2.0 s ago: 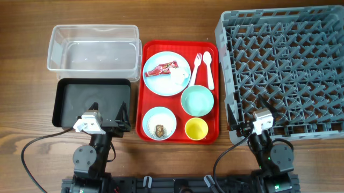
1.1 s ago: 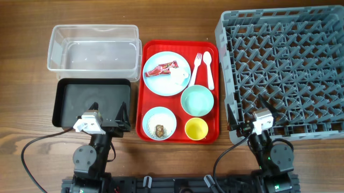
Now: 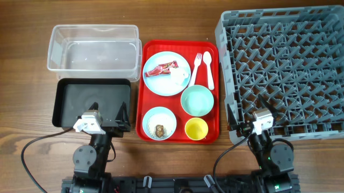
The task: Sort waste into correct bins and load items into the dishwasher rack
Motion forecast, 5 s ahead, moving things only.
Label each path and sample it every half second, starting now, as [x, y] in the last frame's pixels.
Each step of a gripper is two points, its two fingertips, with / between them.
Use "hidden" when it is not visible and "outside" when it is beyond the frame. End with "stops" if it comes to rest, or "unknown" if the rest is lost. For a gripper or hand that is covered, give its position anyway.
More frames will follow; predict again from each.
yellow cup: [197, 129] [197, 129] [197, 129] [197, 129] [196, 132] [182, 99] [190, 91] [215, 100] [240, 108] [249, 112] [249, 112]
light blue bowl: [160, 124] [160, 124] [160, 124] [160, 124] [160, 124] [160, 124] [160, 124] [160, 125] [160, 125] [156, 123] [135, 106]
brown food scrap: [160, 131] [160, 131] [160, 131] [160, 131] [160, 131] [160, 131] [160, 131] [160, 132] [160, 133] hidden [116, 102]
white rice: [160, 125] [160, 125] [160, 125] [160, 125] [160, 125] [160, 125] [160, 126] [160, 127] [160, 127] [156, 124] [126, 114]
robot's left gripper: [95, 103]/[122, 103] [96, 103]/[123, 103] [108, 98]/[135, 104] [148, 103]/[169, 105] [188, 130]/[188, 130] [174, 88]/[174, 88] [172, 89]/[175, 86] [169, 86]/[176, 84] [164, 114]/[183, 116] [173, 121]/[174, 122] [143, 93]/[143, 93]
robot's right gripper: [229, 105]/[258, 96] [229, 105]/[258, 96] [232, 106]/[260, 94] [227, 86]/[254, 90] [232, 85]/[257, 94] [190, 96]/[199, 78] [200, 96]/[209, 86] [251, 109]/[269, 114] [251, 82]/[277, 88] [249, 85]/[276, 91] [249, 85]/[276, 91]

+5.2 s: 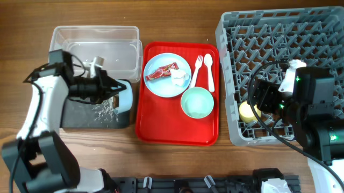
light blue bowl: [123, 96] [112, 92] [131, 104] [151, 114] [166, 116] stops
green bowl: [197, 102] [197, 102] [197, 102] [199, 101] [204, 98] stops
crumpled white napkin: [179, 76] [179, 76] [179, 76] [179, 76] [179, 76] hidden hidden hidden [77, 68] [77, 68] hidden
brown food scrap: [116, 102] [94, 110] [94, 110] [94, 110] [94, 110] hidden hidden [94, 110] hidden hidden [94, 110]
robot's left gripper: [127, 87]/[127, 87] [105, 82]/[105, 82] [123, 89]/[123, 89] [168, 114]/[170, 114] [155, 70]/[173, 72] [174, 71]/[180, 72] [180, 80]/[180, 80] [102, 41]/[123, 36] [165, 74]/[176, 83] [126, 43]/[126, 43] [109, 51]/[139, 52]
robot's right gripper: [249, 85]/[275, 91] [249, 85]/[275, 92] [249, 86]/[275, 92] [248, 87]/[275, 93] [248, 86]/[275, 93] [247, 87]/[273, 93] [251, 91]/[278, 96] [251, 93]/[278, 98] [251, 94]/[278, 99] stops

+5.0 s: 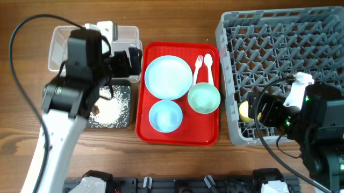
light blue bowl: [166, 116] [166, 116] [166, 116] [166, 116] [166, 116] [218, 90] [286, 56] [279, 64] [270, 71] [265, 73] [265, 73]
green bowl: [204, 98] [204, 98] [204, 98] [204, 98] [204, 98] hidden [204, 98] [204, 98] [204, 98] [204, 96] [218, 88]
robot's left gripper: [109, 51]/[139, 52] [86, 54]/[121, 55] [80, 101]/[109, 99] [85, 103]/[113, 101] stops
robot's right gripper: [249, 95]/[279, 100] [249, 95]/[279, 100] [249, 95]/[279, 100] [249, 93]/[279, 99] [175, 115]/[194, 107] [180, 117]/[180, 117] [325, 68]/[326, 68] [308, 58]/[308, 58] [246, 57]/[265, 49] [202, 115]/[215, 120] [199, 107]/[210, 113]

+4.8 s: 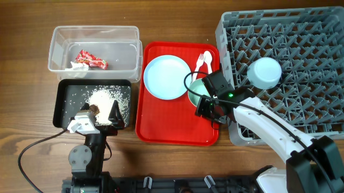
green bowl: [204, 93] [240, 79] [275, 65] [298, 60] [312, 61] [326, 63] [329, 60] [327, 55] stops
light blue plate: [167, 77] [167, 77] [167, 77] [167, 77] [167, 77] [167, 77] [167, 77] [167, 77] [167, 79] [191, 75] [278, 27]
robot's right gripper: [197, 112]/[209, 116] [211, 113]/[213, 113] [232, 84]/[232, 84] outside outside outside [322, 49]/[324, 48] [218, 53]/[236, 44] [182, 93]/[190, 97] [200, 73]/[200, 73] [304, 17]/[304, 17]

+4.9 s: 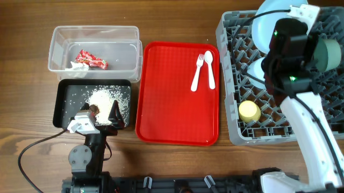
light blue plate: [279, 26] [272, 31] stops
white plastic fork: [197, 72] [197, 72] [197, 72] [198, 74] [216, 68] [233, 62] stops
white plastic spoon: [210, 70] [210, 70] hidden [210, 70] [210, 70] [212, 69] [221, 67] [230, 65] [236, 63] stops
robot's right gripper: [308, 25]/[308, 25] [281, 18]/[293, 13] [181, 77]/[198, 73] [194, 78]/[195, 78] [238, 51]/[240, 51] [199, 66]/[212, 63] [201, 75]/[202, 75] [230, 52]/[245, 48] [234, 90]/[268, 73] [240, 103]/[273, 91] [230, 105]/[259, 95]

